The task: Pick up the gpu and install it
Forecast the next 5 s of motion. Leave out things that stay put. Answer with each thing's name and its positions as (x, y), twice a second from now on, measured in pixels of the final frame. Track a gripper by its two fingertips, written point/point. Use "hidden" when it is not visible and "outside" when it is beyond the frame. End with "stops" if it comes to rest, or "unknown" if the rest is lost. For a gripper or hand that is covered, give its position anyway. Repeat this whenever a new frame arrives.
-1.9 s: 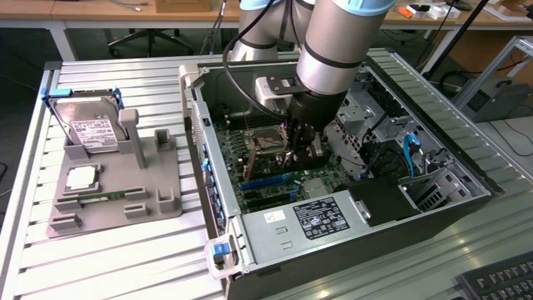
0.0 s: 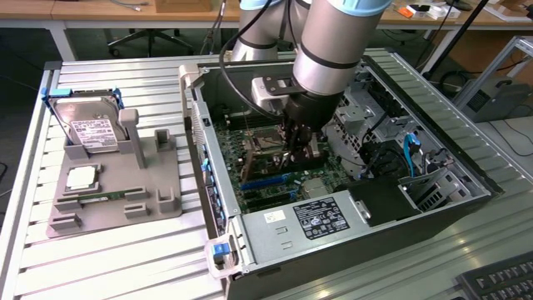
graphics card: (286, 164) (283, 165) (281, 165) (277, 166) (274, 167) (271, 169) (269, 170) (268, 171) stops
robot gripper: (287, 165)/(286, 159) (284, 166)/(282, 160) (281, 166)/(280, 160) (277, 167)/(276, 161) (274, 168)/(272, 162) (271, 169)/(269, 163) (269, 170)/(267, 165) (267, 172)/(266, 166) (266, 173)/(264, 168) stops

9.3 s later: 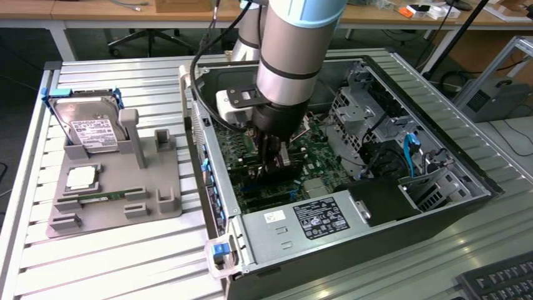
robot gripper: (264, 177)/(261, 164) (269, 172)/(266, 161) (274, 168)/(271, 158) (279, 164)/(277, 155) (284, 159)/(282, 151) (284, 157)/(282, 151) (280, 157)/(278, 152) (271, 157)/(270, 153) (266, 160)/(264, 156) (261, 163)/(261, 159) (259, 165)/(259, 161)

